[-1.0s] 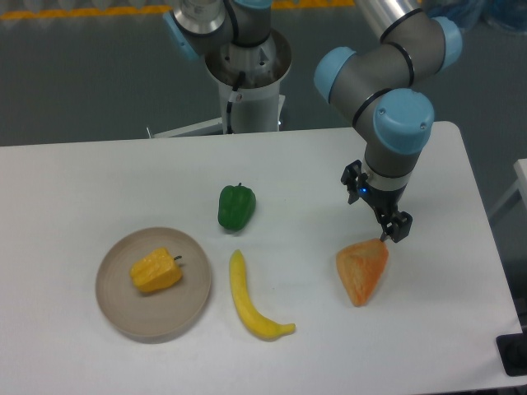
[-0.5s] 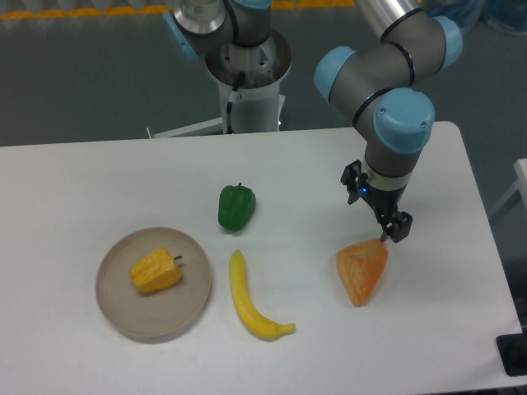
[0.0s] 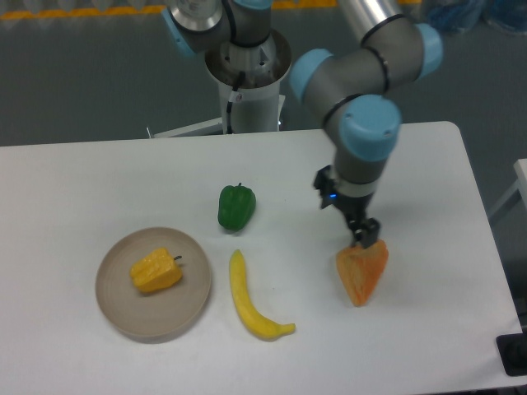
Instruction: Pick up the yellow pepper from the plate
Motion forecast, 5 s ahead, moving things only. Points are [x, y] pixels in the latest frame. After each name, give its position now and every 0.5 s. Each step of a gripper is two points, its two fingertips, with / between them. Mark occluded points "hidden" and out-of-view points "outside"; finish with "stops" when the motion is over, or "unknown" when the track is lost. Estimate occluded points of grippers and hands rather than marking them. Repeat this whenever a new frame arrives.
yellow pepper: [156, 271] [156, 271] [156, 271] [156, 271] [156, 271] [156, 271] [164, 267] [210, 249] [293, 221] [346, 209] [372, 204]
gripper: [356, 241]/[328, 206] [269, 256]/[242, 221] [199, 271]/[174, 236] [162, 274]/[140, 239] [163, 279]/[142, 245] [165, 286]/[143, 254] [156, 276]/[151, 269] [203, 255]/[197, 249] [295, 227]/[288, 220] [363, 210]/[355, 202] [378, 210]/[371, 201]

